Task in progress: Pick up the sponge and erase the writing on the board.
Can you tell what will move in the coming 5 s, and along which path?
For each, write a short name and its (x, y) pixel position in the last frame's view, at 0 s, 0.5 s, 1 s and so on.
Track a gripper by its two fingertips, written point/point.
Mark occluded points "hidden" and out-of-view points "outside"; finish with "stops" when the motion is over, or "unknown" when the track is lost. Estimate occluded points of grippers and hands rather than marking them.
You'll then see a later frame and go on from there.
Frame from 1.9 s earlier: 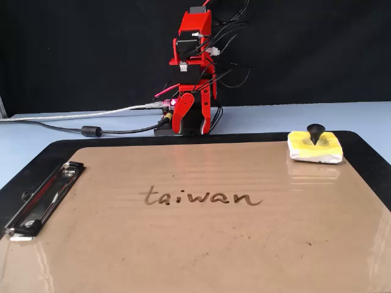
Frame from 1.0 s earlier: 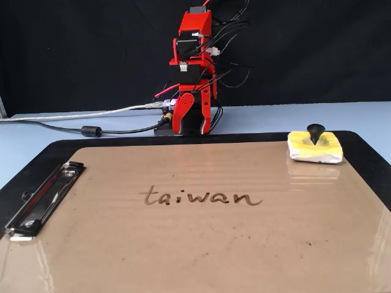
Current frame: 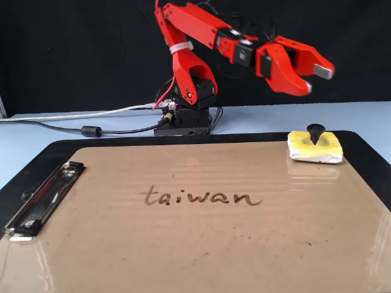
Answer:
yellow sponge with black knob: (315, 146) (315, 146) (315, 146) (304, 149) (279, 158) (253, 167) (205, 170) (151, 204) (137, 198) (138, 192) (134, 200)
red robot gripper: (310, 91)/(331, 76) (321, 118)/(337, 104) (324, 138)/(337, 127) (308, 149)/(321, 140) (282, 157)/(294, 151) (256, 166)/(267, 163) (199, 171)/(211, 171) (136, 208)/(148, 210) (117, 201)/(128, 203) (118, 195)/(128, 197) (114, 201)/(125, 203)

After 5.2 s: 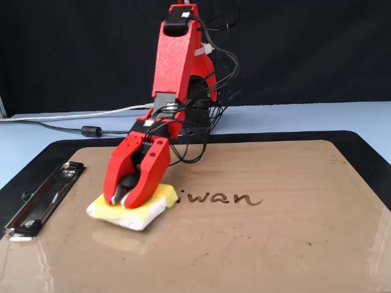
yellow sponge with black knob: (132, 203) (162, 203) (191, 203) (208, 185) (215, 172) (212, 174) (214, 178) (234, 183) (252, 192) (272, 194) (286, 167)
red robot gripper: (113, 203)/(123, 206) (148, 204)/(159, 205) (182, 204)/(194, 204) (202, 187)/(213, 186) (210, 176)/(220, 175) (206, 178)/(217, 178) (209, 182)/(220, 181) (232, 186)/(243, 185) (254, 195)/(265, 192) (277, 197)/(288, 193) (295, 169)/(304, 164)

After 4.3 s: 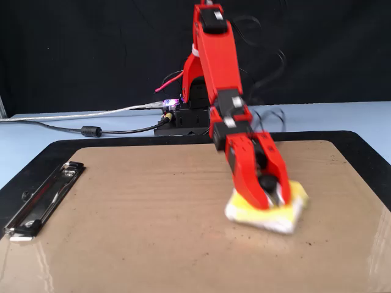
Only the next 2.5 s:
yellow sponge with black knob: (266, 204) (280, 178) (294, 151) (301, 145) stops
red robot gripper: (271, 208)/(282, 204) (288, 180)/(298, 175) (305, 153)/(313, 146) (314, 148)/(322, 141) (313, 156)/(329, 145) (306, 119)/(326, 103)

